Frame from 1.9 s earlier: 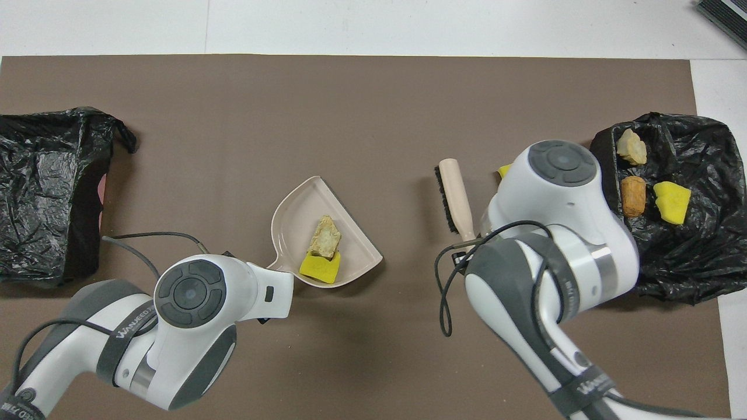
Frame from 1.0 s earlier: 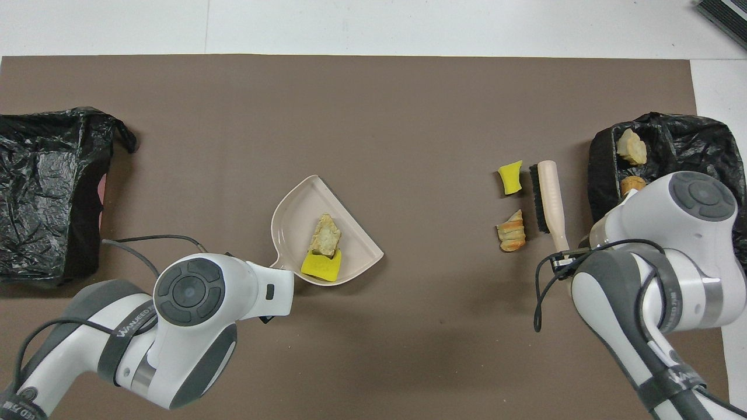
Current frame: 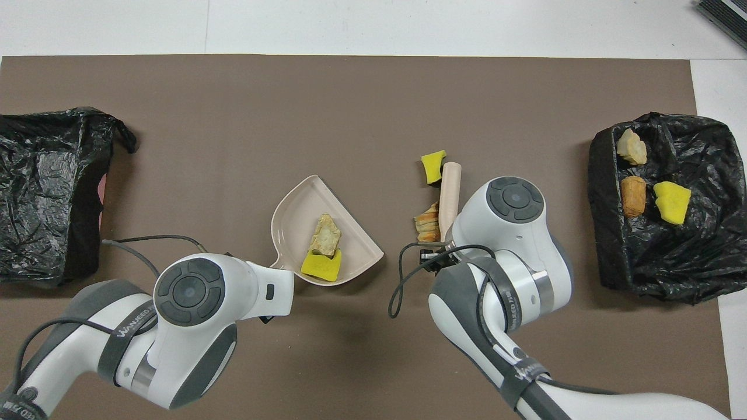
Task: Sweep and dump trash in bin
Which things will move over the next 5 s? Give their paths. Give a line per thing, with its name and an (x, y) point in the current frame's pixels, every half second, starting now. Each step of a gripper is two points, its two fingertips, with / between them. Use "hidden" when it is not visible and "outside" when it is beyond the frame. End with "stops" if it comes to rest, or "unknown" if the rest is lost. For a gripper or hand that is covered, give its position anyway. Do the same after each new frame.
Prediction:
beige dustpan: (316, 237) (316, 237) (316, 237) (315, 237) (307, 229) (306, 229) (306, 229) (306, 229) (290, 221) (239, 208) (140, 194)
beige hand brush: (446, 234) (399, 236) (355, 261) (370, 241) (389, 209) (375, 224) (362, 251) (375, 257) (390, 253) (391, 292) (362, 337)
yellow sponge piece: (321, 266) (320, 265) (311, 259) (323, 257) (321, 250) (319, 250) (316, 253) (316, 254) (311, 238) (263, 223) (172, 207)
pale bread chunk: (324, 237) (322, 236) (295, 233) (294, 233) (288, 229) (286, 229) (282, 230) (284, 230) (270, 222) (217, 210) (121, 195)
small croissant piece: (427, 224) (377, 220) (327, 232) (327, 226) (321, 219) (318, 220) (310, 228) (310, 231) (302, 214) (251, 198) (159, 178)
yellow and green sponge piece: (433, 166) (390, 164) (355, 179) (352, 180) (351, 180) (334, 189) (313, 207) (309, 211) (277, 189) (222, 173) (129, 151)
robot's left gripper: (261, 290)/(251, 279) (261, 290)/(251, 279) (260, 291)/(251, 279) (261, 291)/(251, 279) (261, 289)/(249, 280) (261, 289)/(249, 280) (261, 289)/(249, 280) (262, 290)/(250, 281) (254, 288)/(241, 279) (208, 281)/(192, 274) (95, 275)/(77, 267)
robot's right gripper: (451, 274)/(439, 273) (403, 276)/(391, 275) (363, 307)/(350, 307) (383, 292)/(370, 294) (415, 240)/(403, 245) (398, 249)/(388, 255) (388, 284)/(377, 290) (396, 299)/(385, 306) (422, 295)/(410, 302) (416, 343)/(402, 346) (373, 396)/(359, 397)

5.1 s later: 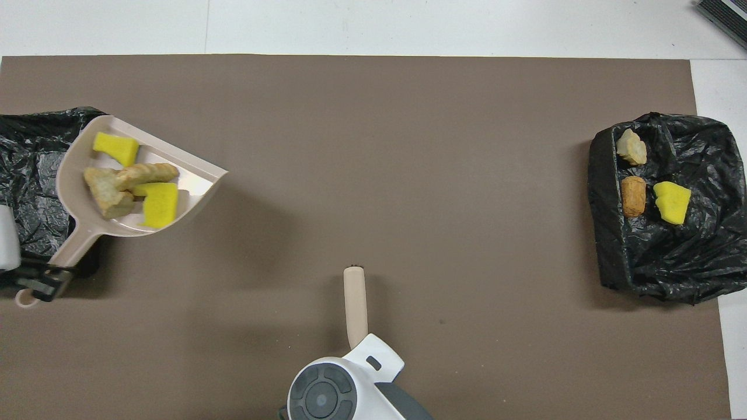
beige dustpan: (126, 192) (27, 188) (9, 222) hidden hidden hidden hidden hidden hidden hidden (279, 161)
beige hand brush: (358, 343) (347, 353) stops
yellow sponge piece: (159, 204) (45, 203) hidden hidden hidden hidden hidden hidden hidden hidden hidden
pale bread chunk: (107, 192) (6, 194) hidden (20, 208) (23, 199) stops
small croissant piece: (146, 175) (34, 174) (4, 209) hidden hidden hidden hidden hidden hidden hidden hidden
yellow and green sponge piece: (116, 148) (16, 142) hidden (5, 178) (9, 173) stops
robot's left gripper: (67, 272)/(49, 264) outside outside outside outside outside outside outside outside (30, 198)/(10, 186) (225, 229)/(206, 226)
robot's right gripper: (370, 398)/(356, 399) (355, 407)/(342, 408) (356, 411)/(343, 412) (362, 407)/(338, 409) (373, 359)/(336, 357) (460, 311)/(408, 298) (550, 249)/(491, 234) (611, 202)/(546, 193) (637, 198)/(568, 192) (655, 199)/(586, 191) (657, 205)/(589, 196)

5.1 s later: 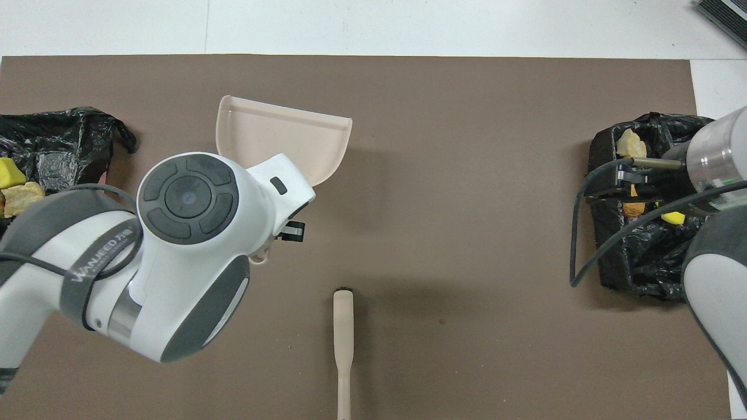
beige dustpan: (279, 161) (336, 165) (352, 168) (356, 175) (363, 183) (368, 189) stops
robot's left gripper: (270, 230)/(252, 227) (349, 230)/(333, 230) (363, 223)/(348, 225) (375, 239)/(361, 240) (377, 237)/(357, 238) (339, 215)/(291, 220) (236, 229)/(182, 228) (138, 247)/(82, 241) (78, 218)/(13, 215) (40, 209)/outside (35, 222)/outside

